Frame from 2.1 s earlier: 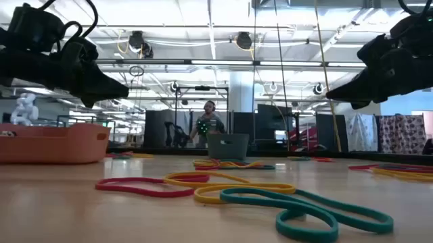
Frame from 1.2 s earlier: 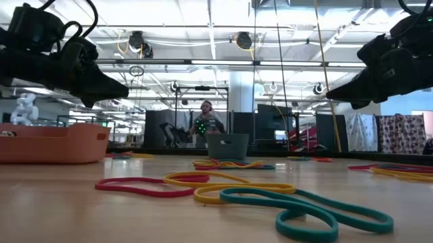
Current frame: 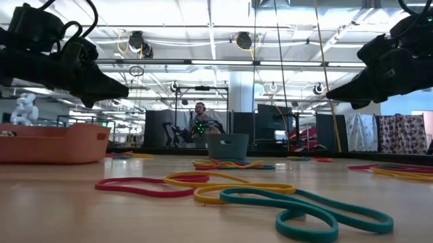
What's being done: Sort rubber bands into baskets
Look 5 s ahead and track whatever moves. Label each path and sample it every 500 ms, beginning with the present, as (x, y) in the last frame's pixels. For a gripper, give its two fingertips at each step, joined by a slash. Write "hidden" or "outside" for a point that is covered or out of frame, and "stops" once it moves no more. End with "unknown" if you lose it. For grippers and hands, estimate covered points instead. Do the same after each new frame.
robot's left gripper: (128, 96)/(127, 93) (128, 96)/(127, 93) (128, 96)/(127, 93) (128, 96)/(127, 93) (130, 89)/(130, 83) (141, 58)/(139, 51) (152, 71)/(151, 66) (152, 78)/(149, 74) (157, 89)/(153, 88) (173, 90)/(171, 90) (173, 82)/(172, 80)
robot's right gripper: (326, 99)/(326, 99) (326, 99)/(326, 99) (326, 99)/(326, 99) (326, 99)/(326, 99) (326, 97)/(326, 97) (320, 91)/(319, 92) (292, 84)/(290, 88) (243, 94)/(241, 98) (218, 132)/(218, 132) (216, 139)/(216, 138) (222, 147)/(222, 145)

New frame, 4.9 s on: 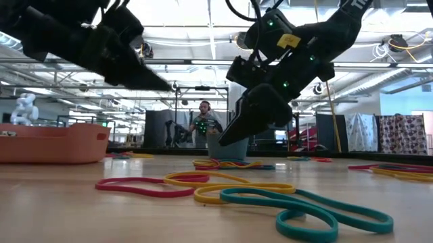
red rubber band: (215, 165) (215, 165) (215, 165) (218, 142) (235, 124) (266, 163) (268, 164) (268, 164) (261, 150) (255, 136) (248, 122)
yellow rubber band: (228, 164) (228, 164) (228, 164) (224, 153) (226, 145) (245, 164) (244, 165) (246, 165) stops
teal rubber band: (244, 165) (244, 165) (244, 165) (235, 159) (224, 154) (231, 164) stops
robot's left gripper: (172, 86)/(170, 84) (173, 84)/(171, 81) (171, 88)/(170, 86) (170, 93)/(170, 92) (174, 97)/(174, 98) (172, 100)/(173, 101) (173, 99)/(173, 100) (173, 100)/(173, 100) (172, 100)/(173, 100) (172, 101)/(172, 102) (171, 103)/(171, 103)
robot's right gripper: (221, 145)/(220, 143) (222, 154)/(223, 152) (220, 170)/(220, 168) (216, 130)/(216, 130) (223, 69)/(223, 69) (240, 105)/(237, 104) (271, 161)/(265, 157) (271, 172)/(268, 167) (265, 171)/(264, 170) (252, 123)/(252, 123) (243, 91)/(243, 91)

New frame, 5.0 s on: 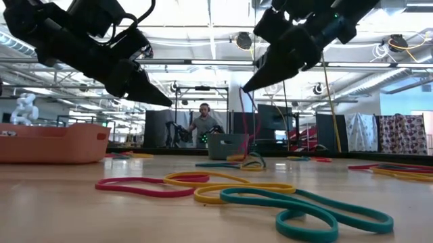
red rubber band: (248, 122) (238, 78) (231, 79) (237, 106) (242, 122) hidden hidden hidden hidden hidden hidden
yellow rubber band: (246, 162) (257, 164) (261, 165) stops
robot's left gripper: (171, 103)/(171, 103) (171, 103)/(171, 104) (171, 103)/(171, 103) (171, 103)/(171, 103) (171, 103)/(171, 103) (171, 103)/(171, 103) (170, 104)/(170, 105) (177, 91)/(178, 89) (176, 104)/(177, 100) (180, 110)/(182, 107) (181, 109)/(183, 109)
robot's right gripper: (243, 91)/(243, 91) (236, 42)/(236, 42) (233, 55)/(233, 55) (233, 88)/(233, 88) (233, 102)/(233, 102) (231, 103)/(234, 103) (266, 99)/(269, 101) (297, 116)/(301, 118) (313, 131)/(317, 130) (303, 136)/(307, 135) (310, 140)/(314, 137)

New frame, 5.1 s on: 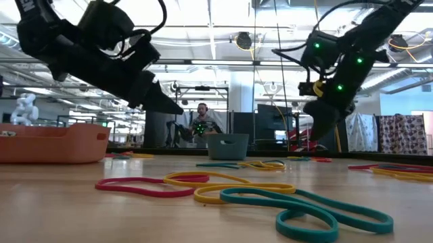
red rubber band: (321, 159) (321, 159) (321, 159) (321, 158) (319, 156) (318, 154) (275, 103) (237, 109) (233, 124) (229, 136) hidden
robot's left gripper: (181, 111)/(183, 112) (176, 121)/(178, 122) (172, 124)/(174, 125) (179, 118)/(181, 119) (179, 119)/(181, 120) (171, 118)/(173, 118) (164, 114)/(166, 115) (159, 119)/(161, 120) (152, 128)/(153, 129) (159, 119)/(160, 119) (161, 105)/(161, 104)
robot's right gripper: (313, 142)/(318, 140) (302, 130)/(307, 129) (304, 133)/(311, 132) (316, 155)/(324, 154) (316, 164)/(323, 164) (311, 143)/(311, 143) (268, 85)/(268, 85) (232, 94)/(232, 94) (223, 121)/(223, 121) (226, 118)/(230, 119) (201, 74)/(202, 80)

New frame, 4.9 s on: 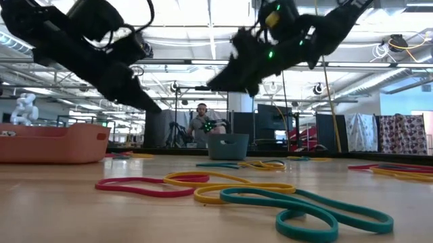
red rubber band: (152, 186) (152, 186) (152, 186) (152, 186) (152, 186) (152, 186) (154, 179) (176, 140) (234, 82) (245, 101) (235, 119)
robot's left gripper: (160, 110)/(160, 110) (165, 87)/(164, 84) (149, 82)/(146, 78) (152, 88)/(150, 86) (152, 87)/(150, 85) (152, 87)/(150, 85) (152, 87)/(150, 85) (151, 89)/(150, 87) stops
robot's right gripper: (206, 84)/(209, 88) (195, 25)/(190, 38) (56, 64)/(68, 71) (93, 156)/(102, 153) (149, 165)/(157, 159) (148, 170)/(158, 166) (155, 188)/(156, 188) (171, 92)/(171, 92) (236, 36)/(236, 36) (240, 73)/(240, 73) (230, 89)/(230, 89)

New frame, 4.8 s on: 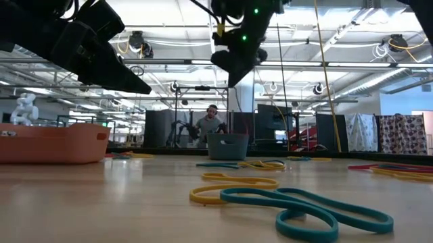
red rubber band: (237, 115) (232, 125) (229, 133) hidden hidden hidden hidden hidden hidden hidden hidden
red rubber band: (392, 168) (392, 168) (392, 168) (392, 168) (392, 168) (392, 168) (392, 168) (392, 168) (392, 168) (392, 168) (376, 155)
robot's left gripper: (150, 91)/(149, 89) (150, 91)/(149, 89) (150, 90)/(149, 89) (150, 90)/(149, 89) (152, 86)/(150, 85) (163, 61)/(162, 61) (167, 65)/(165, 65) stops
robot's right gripper: (231, 87)/(231, 87) (226, 101)/(226, 101) (224, 120)/(224, 120) (229, 121)/(231, 121) (276, 96)/(278, 98) (353, 80)/(346, 81) (340, 114)/(342, 116) (357, 153)/(361, 154) (357, 167)/(361, 167) (373, 172)/(377, 172) (349, 155)/(349, 155)

